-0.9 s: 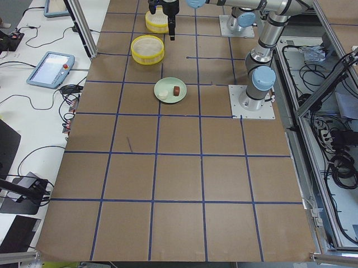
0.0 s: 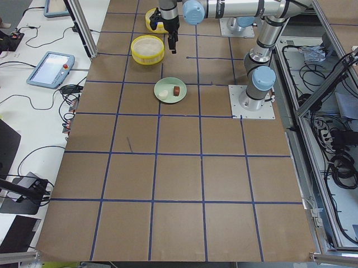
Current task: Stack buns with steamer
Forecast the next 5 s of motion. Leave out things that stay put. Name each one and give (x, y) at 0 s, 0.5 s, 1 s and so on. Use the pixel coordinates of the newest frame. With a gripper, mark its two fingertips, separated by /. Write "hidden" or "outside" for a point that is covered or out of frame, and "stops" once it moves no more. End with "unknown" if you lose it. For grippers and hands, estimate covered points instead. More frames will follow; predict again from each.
white bun: (163, 94) (163, 94) (163, 94) (163, 94) (163, 94) hidden hidden hidden hidden (151, 55) hidden
yellow steamer basket: (160, 21) (160, 21) (160, 21) (160, 21) (160, 21) (160, 21) (160, 21) (160, 20) (157, 15) (152, 12) (150, 24)
right gripper: (174, 54)/(173, 50) (170, 71)/(170, 67) (166, 88)/(166, 84) (164, 96)/(164, 92) (161, 90)/(161, 86) (157, 76)/(157, 73) (153, 63)/(153, 60) (151, 57)/(151, 53) (153, 57)/(153, 54) (160, 63)/(160, 59) (166, 76)/(166, 72)

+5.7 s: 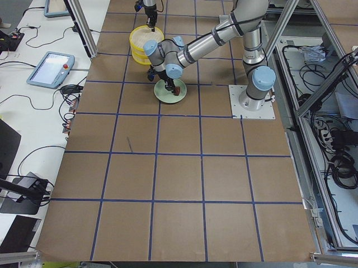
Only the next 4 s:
brown bun: (176, 90) (168, 75) hidden hidden hidden hidden (161, 39) stops
right gripper: (175, 93)/(175, 89) (168, 78)/(168, 74) (161, 61)/(161, 58) (157, 51)/(157, 48) (157, 45)/(157, 42) (156, 46)/(156, 42) (155, 49)/(155, 46) (157, 48)/(157, 45) (160, 46)/(159, 43)

